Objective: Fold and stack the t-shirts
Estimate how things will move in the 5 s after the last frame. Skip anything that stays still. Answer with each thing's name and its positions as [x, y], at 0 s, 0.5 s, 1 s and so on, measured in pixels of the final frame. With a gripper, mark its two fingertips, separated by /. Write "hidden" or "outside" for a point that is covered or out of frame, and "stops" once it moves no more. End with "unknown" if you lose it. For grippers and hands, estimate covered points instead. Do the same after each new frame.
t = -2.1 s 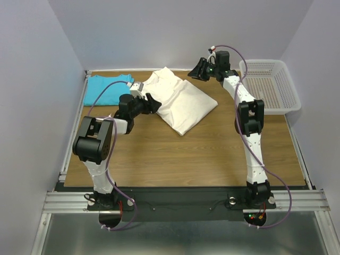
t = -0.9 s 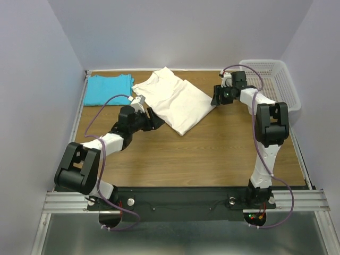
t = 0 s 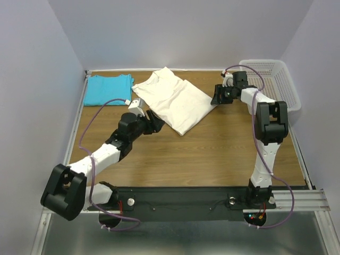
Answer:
white t-shirt: [176, 100] [176, 100] [180, 104] [185, 110] [187, 112] [189, 113] [189, 113] [189, 115] [193, 121] [197, 125] [197, 125]
robot's left gripper: [155, 122]/[164, 121] [149, 129]/[158, 128] [151, 134]/[159, 132] [153, 145]/[160, 143] [160, 145]/[168, 143] [164, 142]/[172, 141] [167, 142]/[175, 141] [172, 144]/[173, 144] [172, 151]/[173, 151] [163, 135]/[171, 138] [171, 145]/[173, 157]
robot's right gripper: [211, 103]/[218, 103] [213, 104]/[215, 104] [215, 114]/[215, 114] [220, 137]/[223, 136] [222, 131]/[227, 124] [220, 141]/[221, 131] [221, 147]/[221, 137] [221, 143]/[221, 141] [226, 152]/[226, 152] [227, 152]/[228, 142] [227, 156]/[227, 146]

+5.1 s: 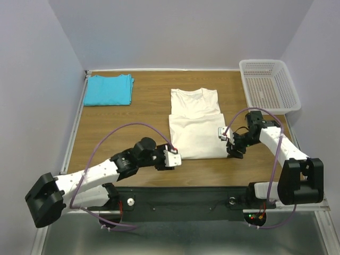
robot's left gripper: [173, 150]/[174, 161] [175, 156]/[175, 164] [176, 155]/[176, 159] [177, 156]/[177, 157] [177, 156]/[177, 156] [175, 152]/[175, 153] [171, 137]/[171, 137] [171, 118]/[171, 118] [172, 114]/[172, 114] [172, 107]/[172, 107] [172, 104]/[172, 104]
robot's right gripper: [227, 157]/[226, 147] [227, 157]/[227, 147] [228, 162]/[226, 151] [228, 162]/[227, 152] [229, 154]/[229, 154] [233, 141]/[233, 141] [233, 126]/[233, 126] [233, 122]/[233, 122] [232, 115]/[232, 115] [231, 109]/[231, 109] [229, 105]/[229, 105]

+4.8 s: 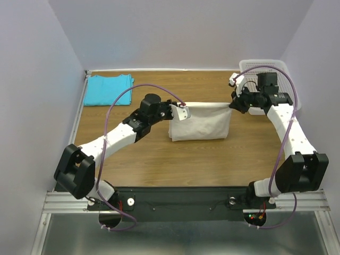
robot's left gripper: [172, 104]/[173, 104] [172, 103]/[172, 103] [173, 99]/[173, 100] [172, 98]/[172, 98] [173, 98]/[173, 99] [173, 98]/[173, 99] [173, 97]/[174, 101] [166, 76]/[176, 89] [176, 92]/[186, 95] [179, 112]/[187, 112] [170, 106]/[179, 106]
robot's right gripper: [230, 105]/[230, 105] [228, 104]/[228, 104] [228, 102]/[228, 102] [227, 97]/[227, 97] [226, 97]/[226, 97] [225, 99]/[225, 99] [224, 99]/[225, 97] [223, 91]/[229, 87] [213, 111]/[214, 110] [213, 114]/[213, 114] [218, 103]/[224, 102]

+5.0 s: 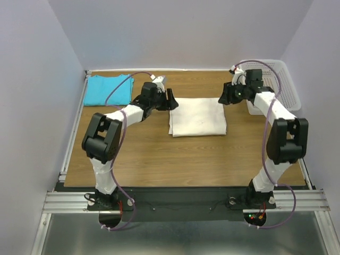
white t-shirt: [198, 117] [198, 117] [198, 117] [198, 117] [199, 116] [201, 115] [201, 115] [201, 115] [201, 115] [202, 115] [206, 117]
robot's left gripper: [169, 104]/[178, 104] [161, 128]/[170, 126] [168, 131]/[177, 128] [173, 131]/[182, 127] [176, 129]/[184, 125] [178, 128]/[185, 126] [174, 128]/[186, 125] [163, 113]/[175, 110] [170, 112]/[181, 109] [178, 114]/[187, 111] [183, 115]/[186, 113]
robot's right gripper: [219, 102]/[225, 100] [225, 123]/[232, 119] [228, 124]/[235, 121] [229, 124]/[236, 121] [229, 124]/[236, 121] stops

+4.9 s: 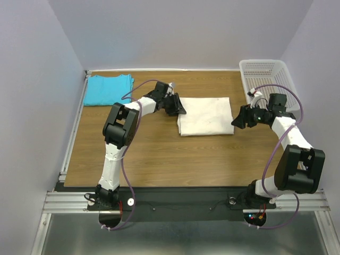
white t-shirt: [206, 116] [208, 118] [201, 114] [199, 113] [181, 109] [160, 102] [151, 97] [143, 93] [135, 89] [128, 87] [122, 84]
robot's left gripper: [182, 114]/[186, 113] [187, 116]/[187, 116] [184, 103]/[184, 103] [180, 103]/[180, 103] [161, 101]/[161, 101] [142, 94]/[142, 94] [130, 91]/[130, 91] [125, 83]/[125, 83] [122, 75]/[122, 75] [117, 72]/[117, 72] [114, 66]/[114, 66]

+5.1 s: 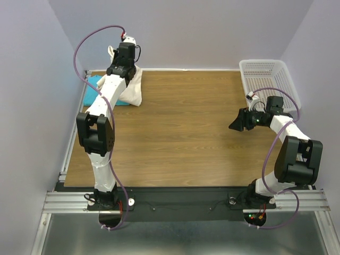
white t-shirt: [121, 84] [118, 83] [114, 85] [111, 86] [110, 87] [109, 87] stops
robot's left gripper: [114, 66]/[114, 66] [111, 65]/[111, 65] [102, 64]/[102, 64] [101, 71]/[101, 71] [99, 74]/[99, 74] [91, 73]/[103, 74] [89, 64]/[104, 63] [127, 71]/[142, 70] [142, 99]/[155, 100] [114, 103]/[132, 104] [104, 106]/[123, 104]
robot's right gripper: [229, 126]/[235, 124] [229, 126]/[235, 124] [229, 126]/[235, 124] [229, 126]/[235, 124] [229, 127]/[235, 125] [228, 127]/[234, 125] [228, 127]/[234, 125] [230, 126]/[236, 122] [234, 123]/[241, 119] [241, 115]/[254, 110] [253, 109]/[272, 111]

